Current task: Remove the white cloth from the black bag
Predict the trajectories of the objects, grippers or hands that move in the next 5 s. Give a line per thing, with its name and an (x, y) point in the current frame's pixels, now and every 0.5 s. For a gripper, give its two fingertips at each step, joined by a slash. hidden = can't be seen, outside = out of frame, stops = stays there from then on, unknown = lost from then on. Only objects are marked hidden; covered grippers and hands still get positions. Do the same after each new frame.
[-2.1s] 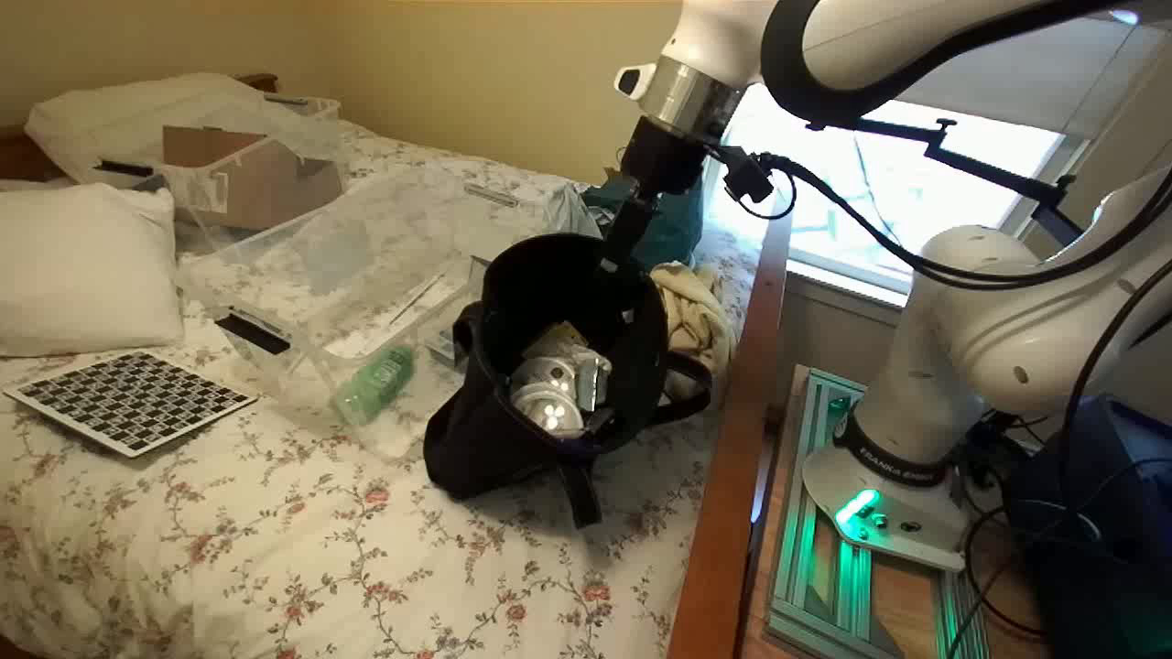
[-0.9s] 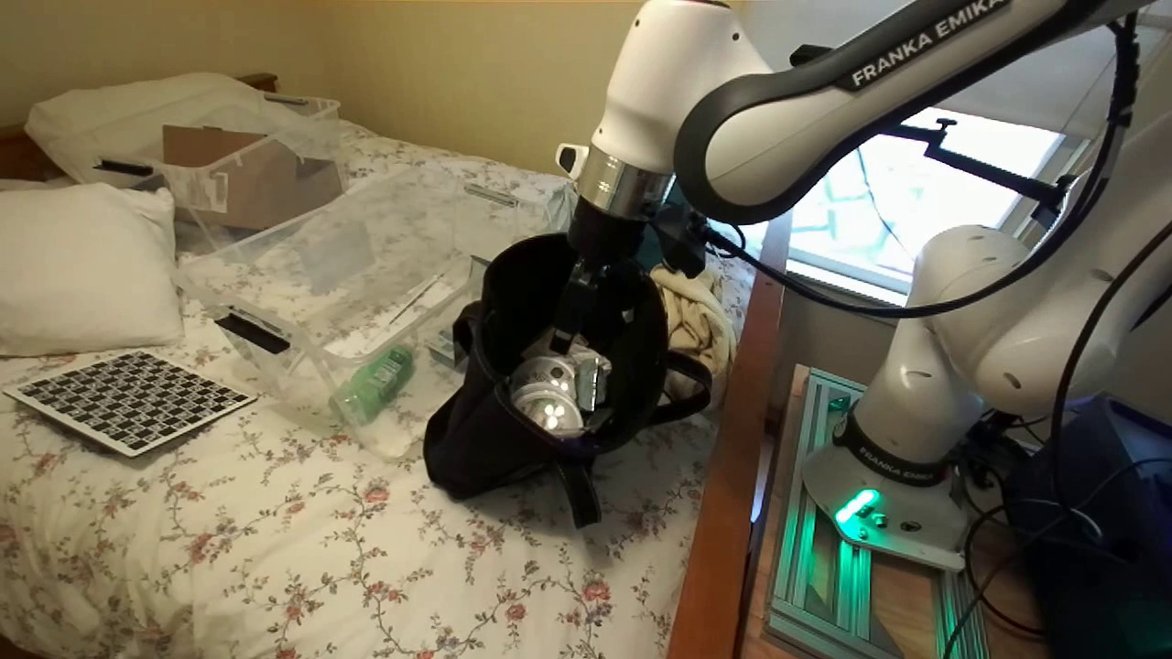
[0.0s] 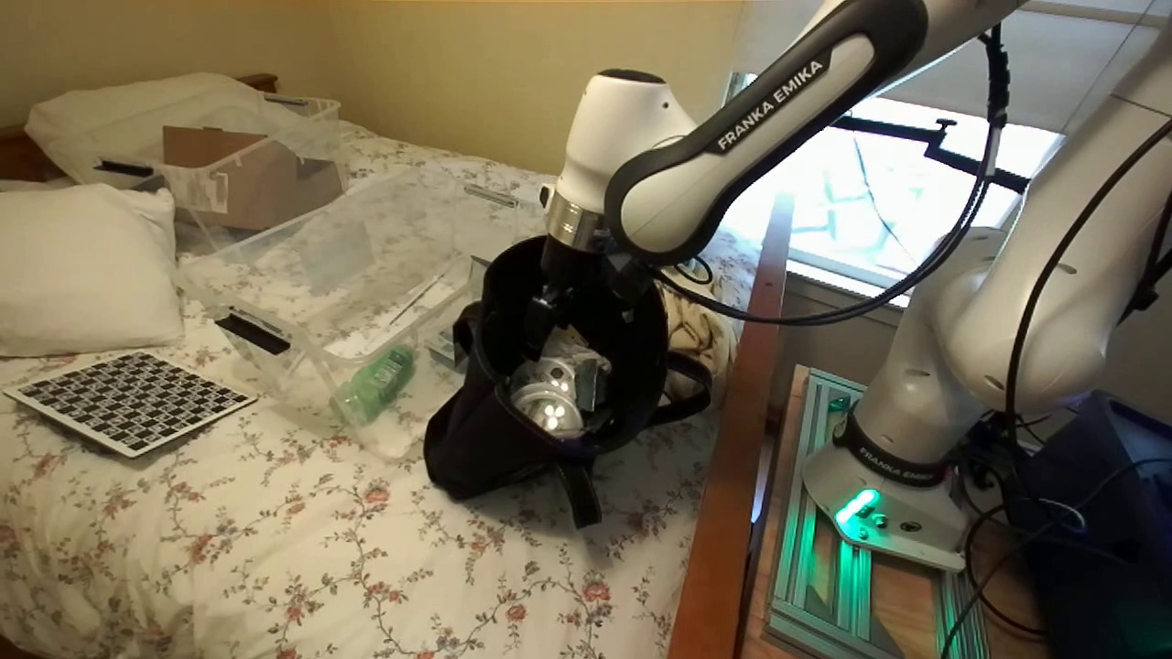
gripper: (559, 326)/(532, 356) (558, 326)/(530, 355) (560, 325)/(532, 354) (571, 317)/(548, 348) (562, 323)/(543, 355) (572, 309)/(555, 343) (566, 314)/(549, 351) (569, 324)/(554, 361) (568, 339)/(560, 359) (571, 320)/(552, 354) (564, 320)/(543, 355)

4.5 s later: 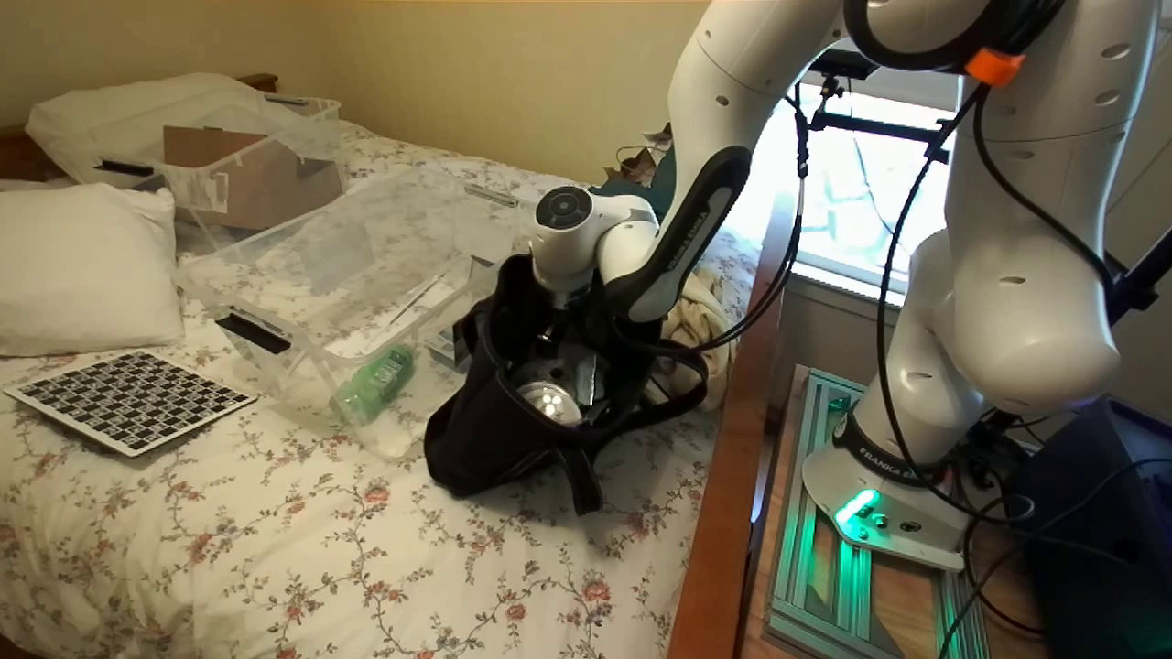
white cloth: (569, 359) (568, 360) (568, 361) (568, 361) (567, 362) (565, 362) (563, 362) (564, 359) (569, 354) (579, 348) (588, 340)
yellow-edged packet: hidden hidden hidden hidden hidden hidden hidden hidden (550, 346) (560, 337) (570, 326)
gripper: (571, 319)/(551, 354) (564, 320)/(543, 355) (557, 310)/(539, 348) (553, 307)/(543, 349) (551, 315)/(548, 358) (554, 320)/(556, 362) (554, 322)/(558, 345) (557, 326)/(558, 335) (564, 330)/(564, 335) (581, 323)/(580, 327) (594, 308)/(593, 312)

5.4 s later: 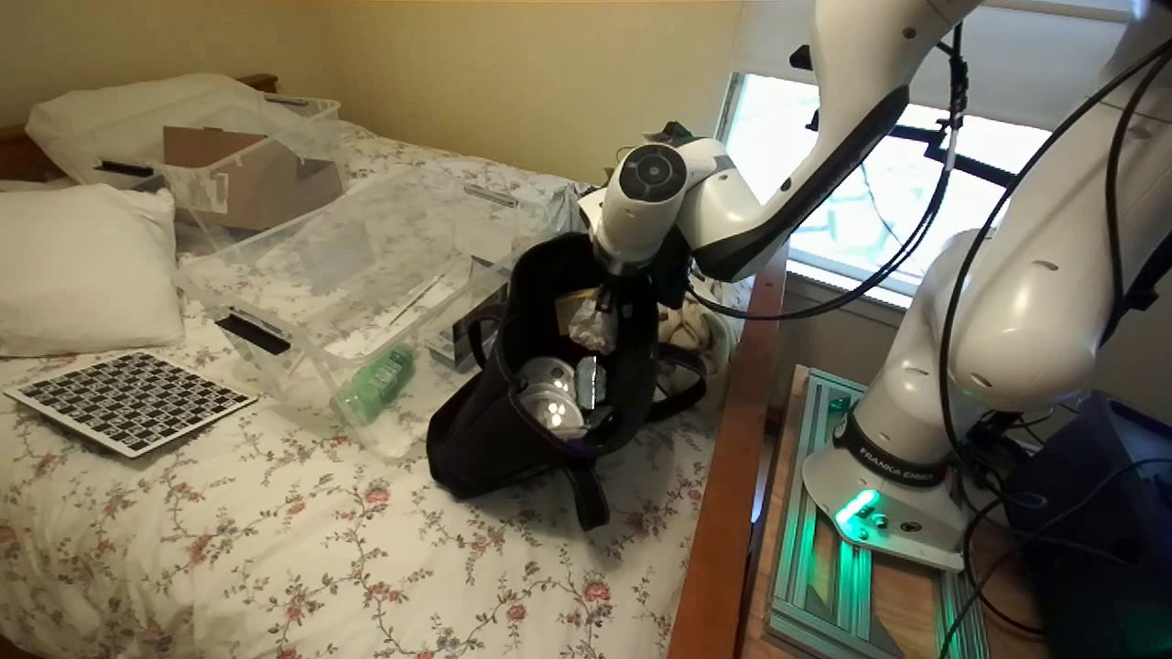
white cloth: (593, 326) (600, 317) (593, 313) (587, 319) (590, 340) (594, 352) (594, 350) (595, 348) (597, 344) (595, 333) (594, 322)
yellow-edged packet: (579, 311) (582, 304) (566, 304) (560, 311) (562, 339) (561, 360) (555, 366) (550, 372) stops
gripper: (603, 294)/(602, 297) (607, 285)/(607, 289) (591, 281)/(591, 285) (581, 286)/(582, 290) (583, 317)/(584, 320) (583, 332)/(584, 335) (580, 325)/(587, 339) (583, 332)/(583, 332) (584, 325)/(584, 326) (587, 302)/(587, 303) (589, 301)/(589, 301)

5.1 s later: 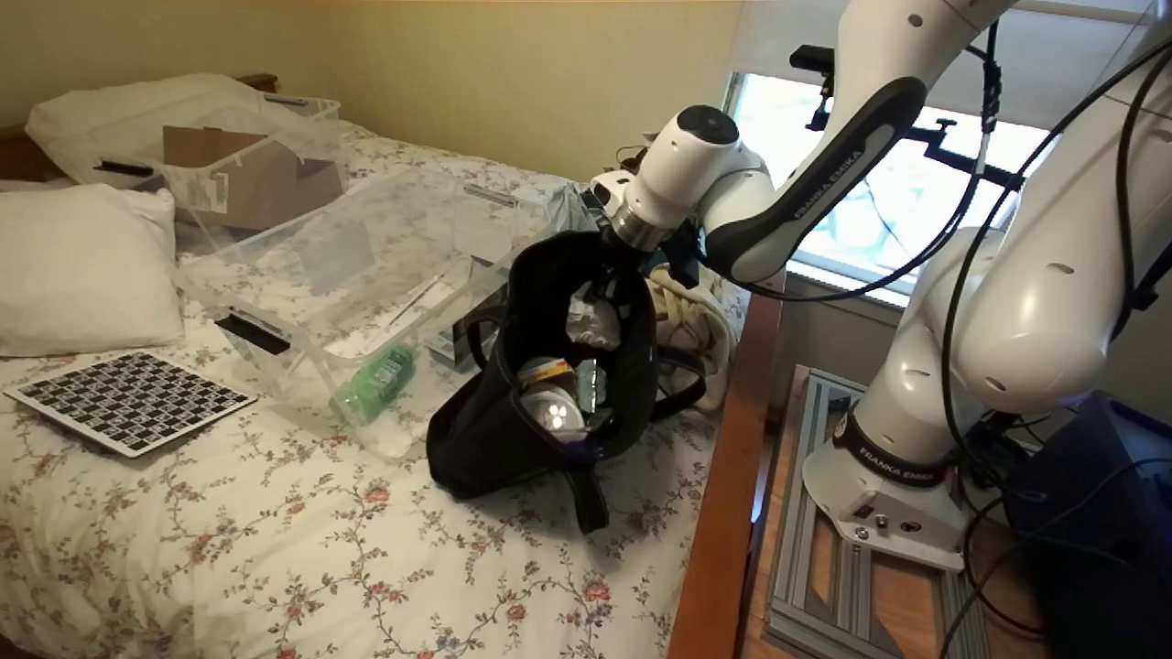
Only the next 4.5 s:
white cloth: (593, 318) (590, 276) (594, 263) (597, 254) (603, 233) (618, 206) (635, 187) hidden hidden hidden
gripper: (587, 298)/(587, 299) (587, 254)/(587, 254) (598, 234)/(598, 234) (602, 225)/(602, 225) (605, 226)/(605, 227) (632, 166)/(631, 166) (648, 171)/(647, 172) (654, 201)/(640, 217) (664, 198)/(640, 230) (663, 179)/(643, 213)

